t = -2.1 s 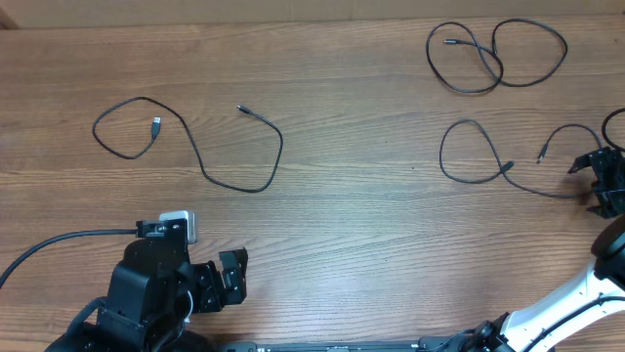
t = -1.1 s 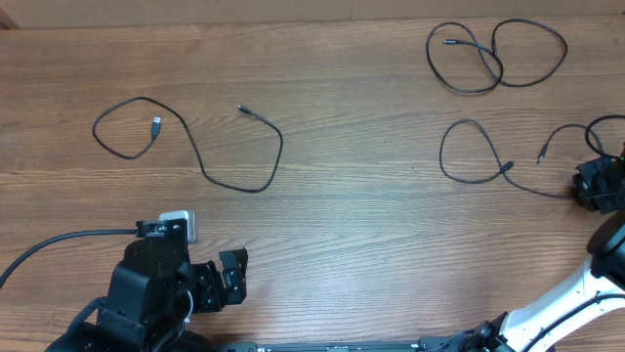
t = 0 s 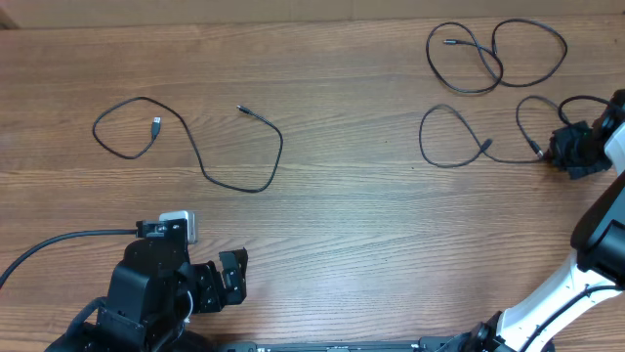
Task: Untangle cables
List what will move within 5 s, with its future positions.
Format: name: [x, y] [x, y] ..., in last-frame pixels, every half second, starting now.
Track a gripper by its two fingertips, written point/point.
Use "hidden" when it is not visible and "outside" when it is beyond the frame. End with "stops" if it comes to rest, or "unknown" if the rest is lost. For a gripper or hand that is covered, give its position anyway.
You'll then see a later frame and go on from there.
black cable with small plugs: [494, 134] [493, 134] [493, 134] [493, 134] [493, 134] [493, 134] [496, 134] [498, 134] [501, 134] [511, 133] [514, 131]
robot's right gripper: [552, 151]/[554, 156] [555, 144]/[558, 151] [574, 162]/[577, 171] [591, 131]/[609, 164] [468, 105]/[494, 120] [414, 131]/[442, 134] [413, 145]/[436, 147] [422, 153]/[430, 153] [436, 151]/[439, 151] [455, 150]/[457, 150] [450, 143]/[453, 144]

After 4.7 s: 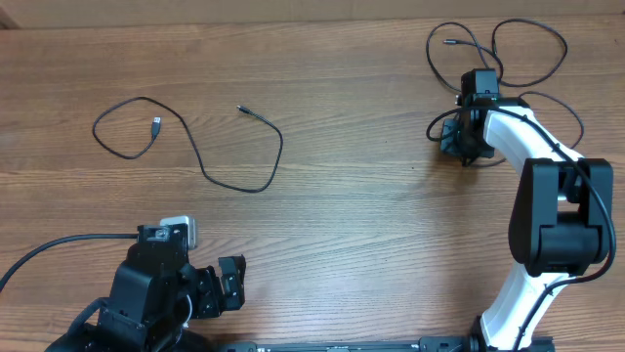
robot's left gripper: [187, 267]/[242, 260] [187, 267]/[242, 260] [187, 266]/[242, 259] [187, 266]/[242, 259] [187, 266]/[242, 259] [188, 266]/[243, 259] [211, 273]/[262, 272] [214, 275]/[265, 275] [214, 275]/[265, 276] [224, 278]/[273, 284] [223, 277]/[273, 285]
robot's right gripper: [455, 149]/[457, 149] [446, 143]/[450, 143] [427, 140]/[468, 150] [487, 112]/[526, 134] [532, 108]/[567, 137] [527, 105]/[563, 132] stops

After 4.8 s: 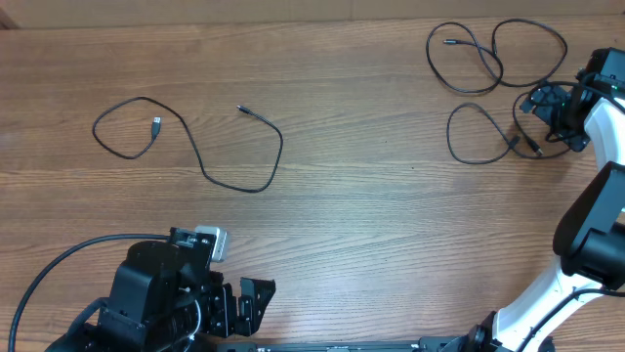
robot's left gripper: [223, 278]/[273, 285] [223, 277]/[273, 285] [223, 277]/[273, 285] [223, 277]/[273, 285] [221, 272]/[271, 279] [215, 269]/[266, 274] [210, 266]/[262, 271] stops
robot's right gripper: [526, 106]/[563, 133] [528, 102]/[564, 129] [527, 104]/[564, 130] [524, 107]/[561, 131] [522, 95]/[558, 118] [514, 107]/[553, 129] [518, 107]/[544, 119] [519, 109]/[542, 119] [511, 105]/[537, 115] [507, 110]/[530, 118] [521, 117]/[531, 121]

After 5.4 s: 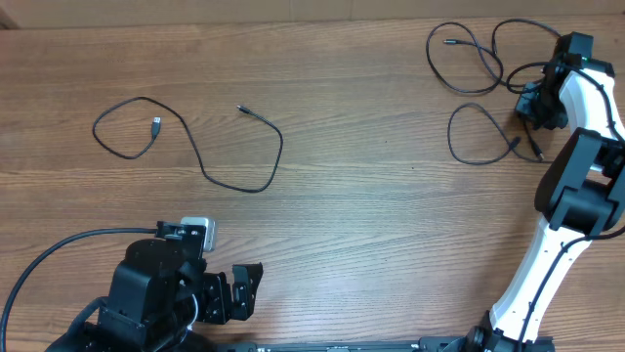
robot's left gripper: [206, 263]/[260, 267] [206, 263]/[259, 267] [206, 263]/[259, 267] [207, 270]/[259, 268] [208, 271]/[259, 267] [209, 266]/[259, 259] [164, 292]/[214, 261] [160, 279]/[211, 250] [120, 250]/[184, 220] [87, 202]/[140, 166] [108, 196]/[150, 163]
robot's right gripper: [524, 119]/[536, 123] [521, 119]/[548, 130] [538, 54]/[579, 81] [462, 50]/[486, 80] [343, 109]/[387, 115] [268, 147]/[313, 138] [269, 154]/[318, 157] [261, 146]/[308, 151] [261, 150]/[308, 155] [261, 150]/[309, 155] [263, 150]/[302, 154]

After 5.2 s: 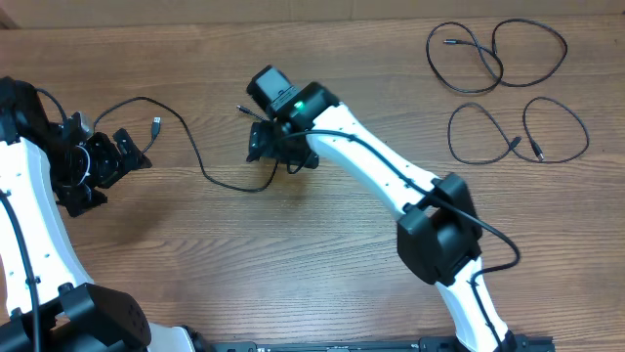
black cable with silver USB plug: [186, 143] [186, 143] [186, 143] [191, 144] [234, 154] [247, 156] [248, 156] [249, 156] [254, 158] [280, 164] [281, 165]
robot's left gripper: [108, 198]/[150, 164] [107, 200]/[148, 166] [107, 200]/[148, 166] [107, 200]/[148, 166] [107, 201]/[148, 167] [107, 199]/[149, 165] [110, 199]/[152, 166] [111, 200]/[152, 166] [110, 200]/[152, 166] [114, 203]/[155, 170] [158, 195]/[201, 171]
robot's right gripper: [258, 157]/[295, 161] [260, 164]/[289, 169] [271, 176]/[296, 180] [290, 179]/[303, 181] [339, 182]/[344, 182] [364, 160]/[373, 162] [314, 165]/[339, 166] [338, 190]/[356, 193] [358, 187]/[359, 187] [388, 181]/[390, 182] [379, 154]/[427, 168]

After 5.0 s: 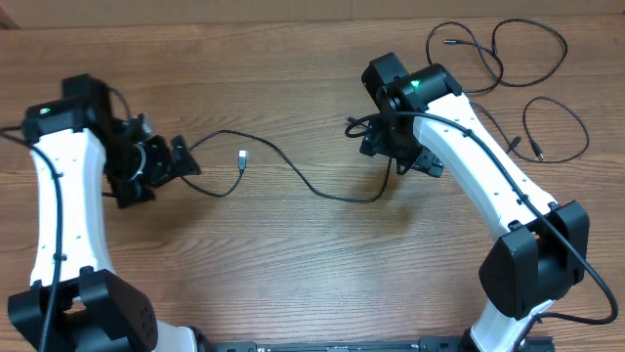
robot's left gripper: [158, 195]/[201, 171] [152, 213]/[198, 183] [116, 214]/[162, 172] [140, 210]/[177, 172] [155, 206]/[187, 171] [161, 200]/[191, 169] [177, 194]/[198, 173] [185, 194]/[205, 175] [186, 191]/[201, 177] [188, 191]/[193, 186] [194, 203]/[195, 202]
robot's right gripper: [379, 154]/[427, 168] [378, 144]/[425, 160] [375, 139]/[421, 156] [374, 141]/[421, 155] [373, 142]/[421, 155] [373, 141]/[420, 155] [365, 138]/[412, 152] [356, 135]/[402, 151] stops

